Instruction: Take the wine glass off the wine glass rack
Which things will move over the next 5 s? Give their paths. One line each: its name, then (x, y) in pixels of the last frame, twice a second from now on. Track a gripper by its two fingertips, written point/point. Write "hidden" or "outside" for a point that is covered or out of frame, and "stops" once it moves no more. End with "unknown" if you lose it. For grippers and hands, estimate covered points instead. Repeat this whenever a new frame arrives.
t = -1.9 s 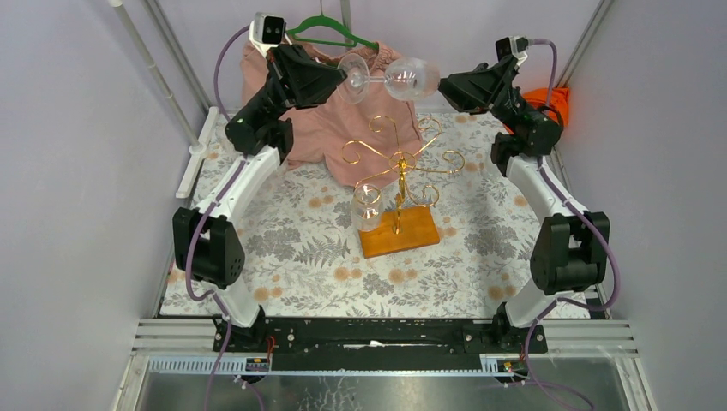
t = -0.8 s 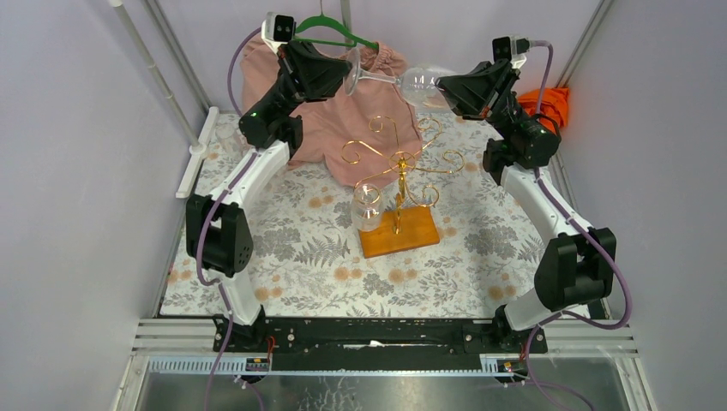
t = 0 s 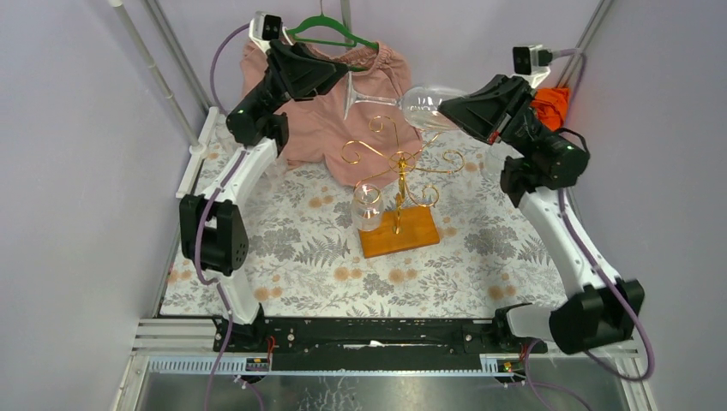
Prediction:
clear long-stemmed wine glass: (411, 106) (462, 90) (478, 103) (466, 127) (460, 146) (457, 158) (456, 162) stops
robot's left gripper: (339, 61)/(328, 60) (330, 49)/(334, 44) (297, 88)/(306, 83) (278, 104)/(289, 100) (283, 114)/(295, 109) (286, 114)/(299, 110) (287, 116)/(300, 111) (288, 117)/(302, 112) (293, 122)/(308, 117) (333, 178)/(338, 173) (339, 197)/(343, 192)
robot's right gripper: (443, 103)/(439, 102) (482, 76)/(485, 75) (477, 92)/(482, 93) (459, 117)/(464, 118) (447, 145)/(451, 145) (446, 159)/(450, 159) (445, 158)/(450, 158) (443, 158)/(456, 159) (457, 124)/(474, 127) (476, 123)/(492, 127) (461, 127)/(472, 129)

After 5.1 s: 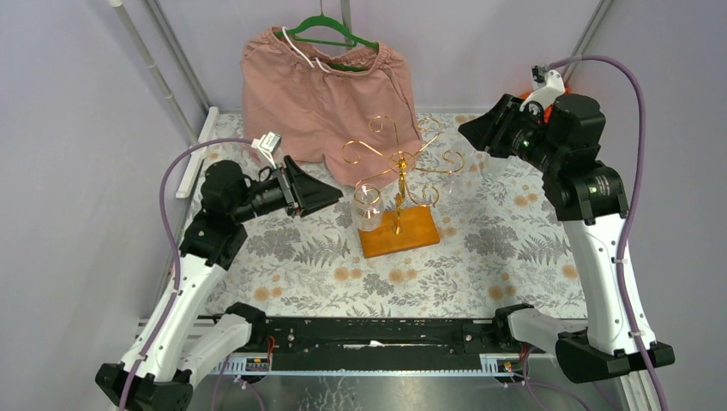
robot's left gripper: (341, 199)/(345, 193) (359, 202)/(363, 196) (361, 201)/(365, 197) (364, 198)/(367, 196) (365, 197)/(366, 196) (367, 195)/(367, 195) (370, 197)/(370, 197) (360, 198)/(360, 198) (354, 185)/(354, 185) (359, 181)/(359, 181) (374, 186)/(374, 186)
robot's right gripper: (461, 127)/(471, 129) (462, 127)/(472, 128) (462, 130)/(472, 131) (459, 131)/(467, 132) (457, 132)/(466, 133) (455, 131)/(463, 132) (450, 131)/(457, 131) (447, 130)/(454, 130) (446, 131)/(453, 132) stops

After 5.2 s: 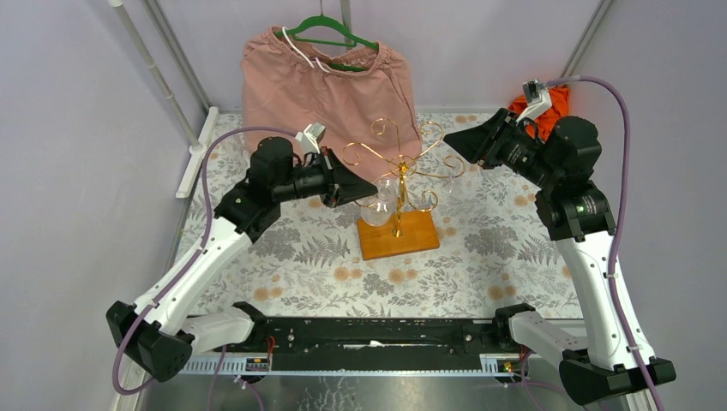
clear short-stemmed wine goblet: (381, 201) (376, 211) (370, 213) (366, 176) (386, 136) (381, 111) (382, 109) (381, 109) (381, 113) (382, 116) (386, 126)
robot's left gripper: (379, 189)/(379, 189) (378, 200)/(378, 200) (363, 212)/(363, 212) (345, 175)/(345, 175) (380, 134)/(380, 134) (328, 84)/(328, 84) (344, 101)/(344, 101) (343, 103)/(343, 103) (346, 106)/(346, 106) (342, 108)/(342, 108) (349, 111)/(338, 111)
robot's right gripper: (446, 136)/(452, 137) (445, 137)/(452, 138) (443, 139)/(449, 140) (438, 139)/(443, 140) (433, 132)/(436, 133) (454, 104)/(446, 107) (456, 92)/(441, 93) (422, 103)/(408, 105) (390, 106)/(373, 110) (395, 107)/(387, 107) (396, 118)/(389, 118)

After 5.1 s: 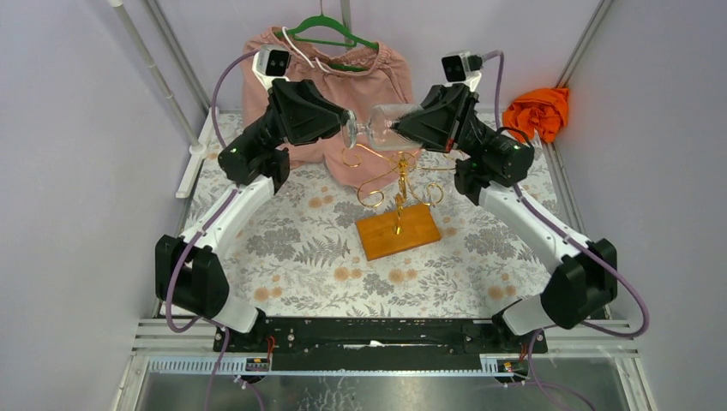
clear short-stemmed wine goblet: (386, 127) (410, 138) (506, 112) hidden hidden (491, 193) (484, 189) stops
robot's left gripper: (350, 111)/(336, 111) (351, 108)/(330, 112) (289, 73)/(305, 71) (277, 115)/(305, 104) (263, 118)/(295, 106) (271, 126)/(302, 115) (275, 134)/(305, 124) (269, 131)/(299, 120) stops
robot's right gripper: (399, 122)/(392, 121) (417, 141)/(413, 138) (489, 110)/(494, 110) (506, 127)/(513, 128) (497, 153)/(502, 154) (476, 198)/(481, 199) (472, 198)/(476, 199) (473, 192)/(477, 193) stops

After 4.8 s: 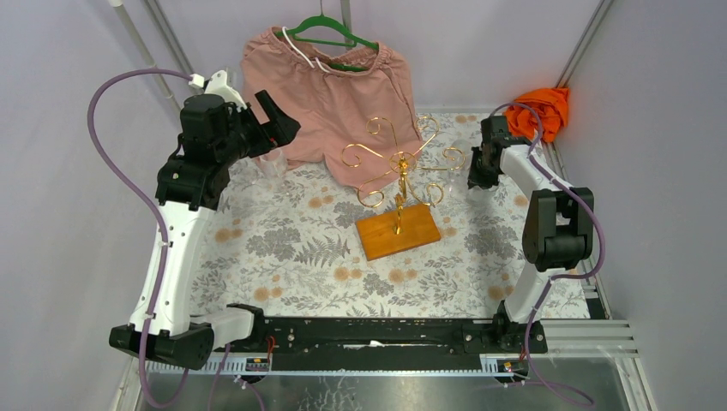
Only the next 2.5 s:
robot's left gripper: (269, 134)/(298, 123) (271, 135)/(299, 124) (271, 136)/(300, 125) (267, 134)/(296, 124) (249, 143)/(279, 133) (244, 149)/(274, 139)
robot's right gripper: (471, 188)/(475, 189) (471, 193)/(478, 195) (468, 191)/(485, 194) (478, 160)/(511, 169) (504, 167)/(540, 179) (506, 179)/(542, 192)

